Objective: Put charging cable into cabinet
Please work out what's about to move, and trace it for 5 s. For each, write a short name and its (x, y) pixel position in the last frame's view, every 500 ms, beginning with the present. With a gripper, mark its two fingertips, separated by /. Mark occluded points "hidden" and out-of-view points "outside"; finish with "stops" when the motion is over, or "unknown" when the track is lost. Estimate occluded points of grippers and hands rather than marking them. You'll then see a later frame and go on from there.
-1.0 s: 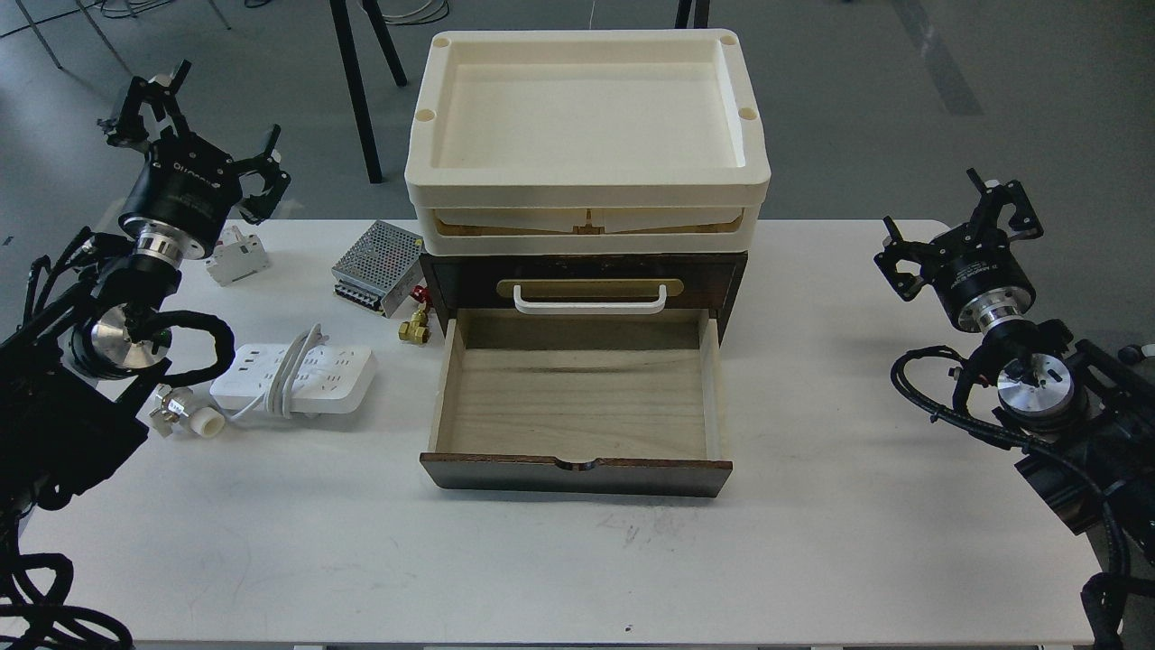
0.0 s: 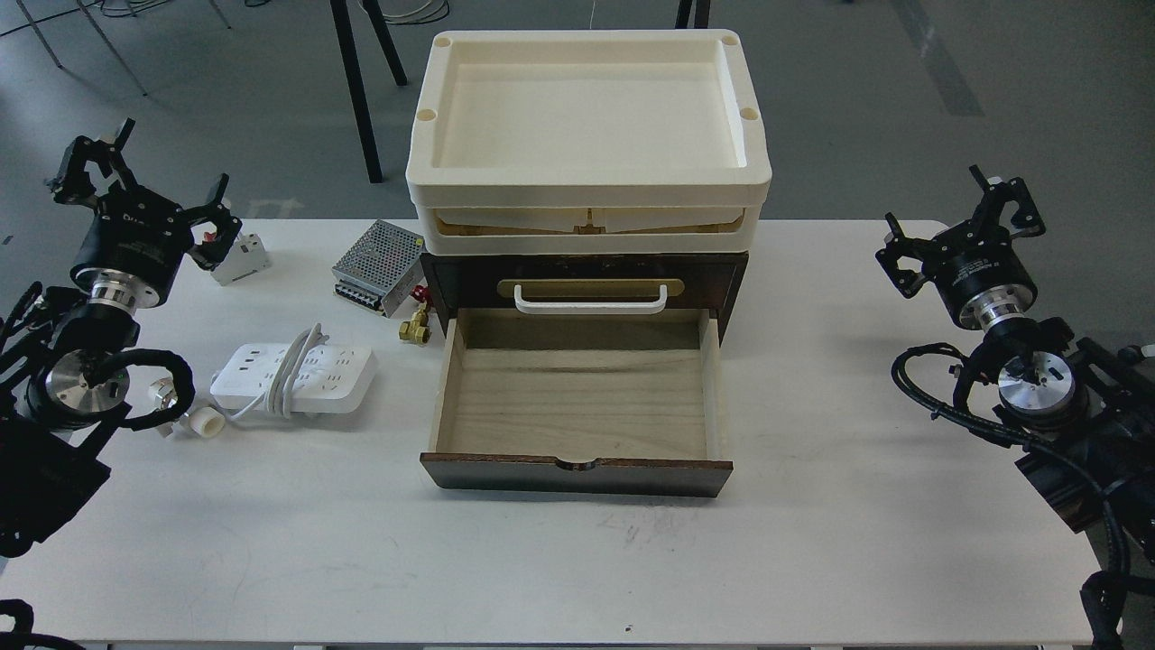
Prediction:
white power strip with wrapped cable: (292, 377) (292, 377) (292, 377) (292, 377) (292, 376) (295, 371) (250, 213) (359, 131) (686, 295) (744, 382) (630, 391)
robot's left gripper: (137, 128)/(225, 178) outside/(109, 14) (335, 226)/(270, 206) (324, 323)/(261, 304) (310, 355)/(286, 346) (295, 353)/(292, 352) (238, 227)/(237, 226) outside (784, 181)/(784, 179) (690, 346)/(689, 344) (628, 374)/(626, 372)

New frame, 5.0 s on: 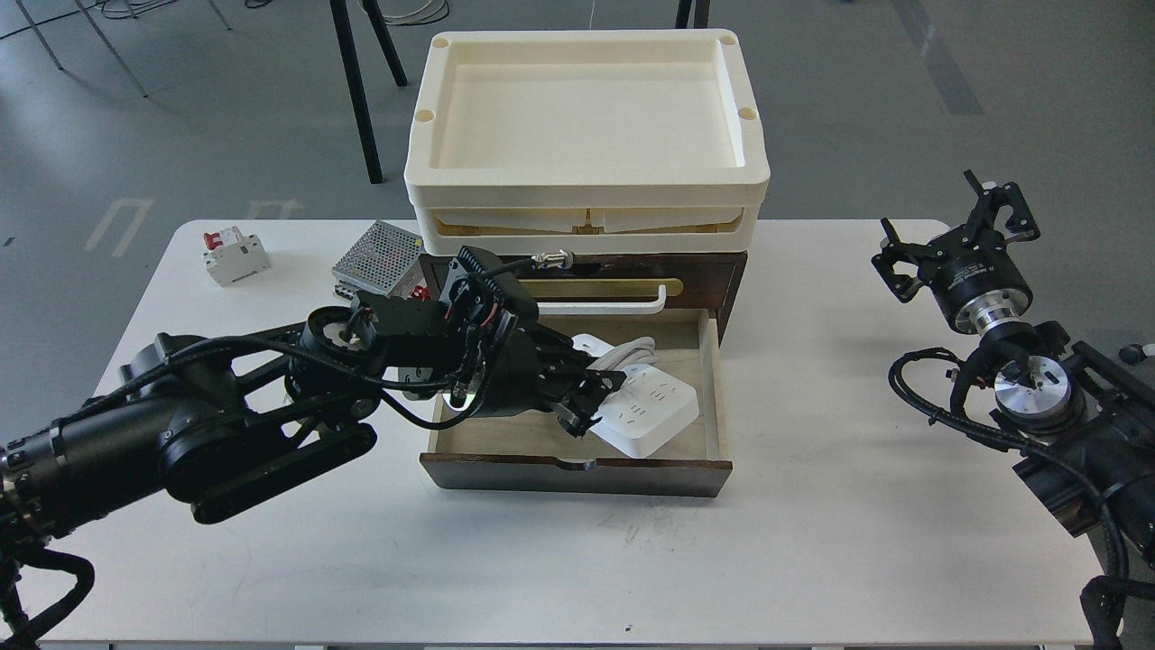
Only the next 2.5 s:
white power strip with wrapped cable: (623, 392) (592, 390) (579, 377) (574, 387) (568, 396) (565, 401)
robot's left gripper: (619, 373)/(617, 371) (590, 373)/(587, 369) (585, 364)/(569, 350) (634, 355)/(582, 325) outside (126, 45)/(221, 102)

